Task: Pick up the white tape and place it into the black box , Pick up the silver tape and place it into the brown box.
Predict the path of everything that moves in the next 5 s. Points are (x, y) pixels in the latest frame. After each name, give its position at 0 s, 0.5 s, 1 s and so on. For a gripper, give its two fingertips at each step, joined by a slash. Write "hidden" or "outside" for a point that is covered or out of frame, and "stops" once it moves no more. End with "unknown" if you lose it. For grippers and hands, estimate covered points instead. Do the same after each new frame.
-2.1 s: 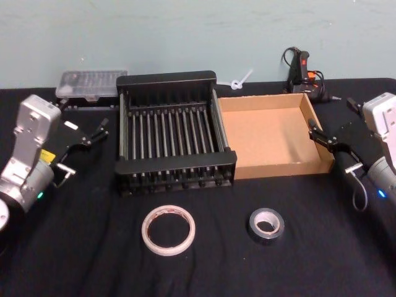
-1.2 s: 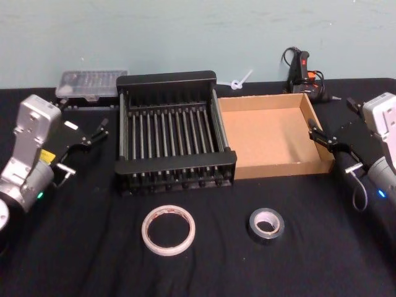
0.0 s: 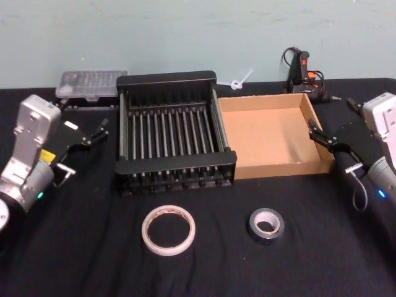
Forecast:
robot's right gripper: (314, 119)/(350, 102) (311, 123)/(347, 105) (300, 134)/(335, 115) (285, 156)/(318, 136) (276, 188)/(306, 166) (268, 208)/(297, 185) (266, 217)/(293, 194) (265, 219)/(292, 197) (266, 218)/(290, 198) (272, 212)/(284, 202) (277, 209)/(282, 206)

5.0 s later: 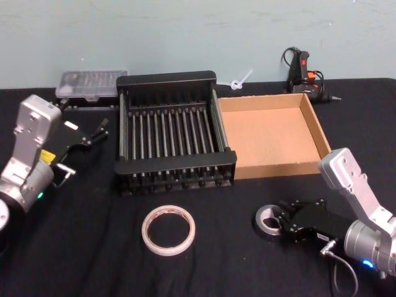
silver tape roll: (272, 223) (272, 215) (277, 180) (280, 139) (279, 113) (273, 109) (268, 111) (267, 116) (267, 125) stops
robot's right gripper: (277, 209)/(282, 206) (278, 202)/(283, 198) (284, 165)/(288, 161) (291, 124)/(296, 121) (288, 99)/(294, 96) (280, 97)/(285, 95) (273, 102)/(278, 101) (271, 102)/(279, 99) (263, 104)/(286, 96) (260, 105)/(289, 96) (260, 105)/(290, 95)

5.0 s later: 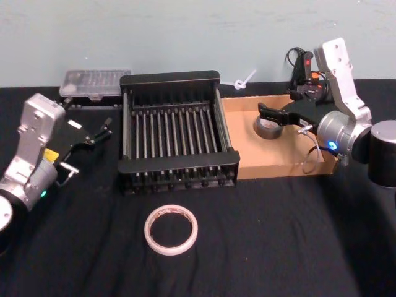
robot's right gripper: (260, 105)/(290, 95) (264, 118)/(294, 103) (269, 156)/(296, 135) (252, 194)/(274, 167) (219, 207)/(238, 176) (193, 209)/(208, 176) (177, 212)/(191, 179) (174, 219)/(188, 186) (174, 224)/(188, 191) (172, 228)/(186, 195) (172, 229)/(186, 197)

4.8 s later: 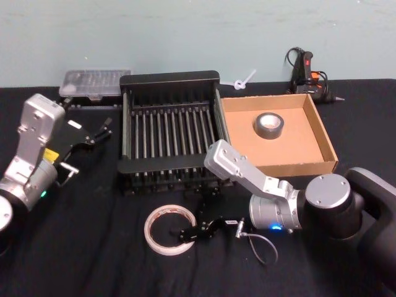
white tape roll: (170, 230) (170, 230) (170, 230) (173, 227) (177, 223) (181, 220) (188, 176) (192, 130) (192, 100) (182, 97) (177, 108)
robot's right gripper: (172, 229)/(186, 197) (172, 229)/(186, 197) (174, 222)/(182, 203) (179, 215)/(181, 210) (179, 214)/(181, 210) (182, 197)/(183, 193) (193, 154)/(195, 150) (202, 108)/(205, 105) (207, 79)/(211, 77) (198, 80)/(201, 78) (191, 93)/(194, 91)

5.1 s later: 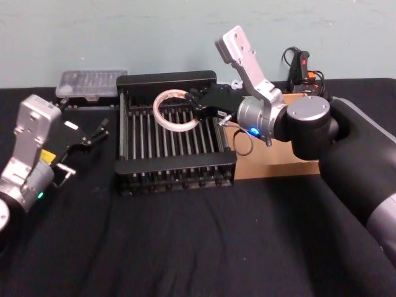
white tape roll: (176, 110) (177, 114) (180, 128) (182, 137) stops
robot's right gripper: (190, 95)/(194, 93) (191, 98)/(194, 96) (184, 101)/(197, 92) (178, 105)/(203, 88) (179, 105)/(205, 87) (199, 103)/(225, 83) (238, 95)/(267, 77) (267, 93)/(300, 78) (271, 110)/(303, 94) stops

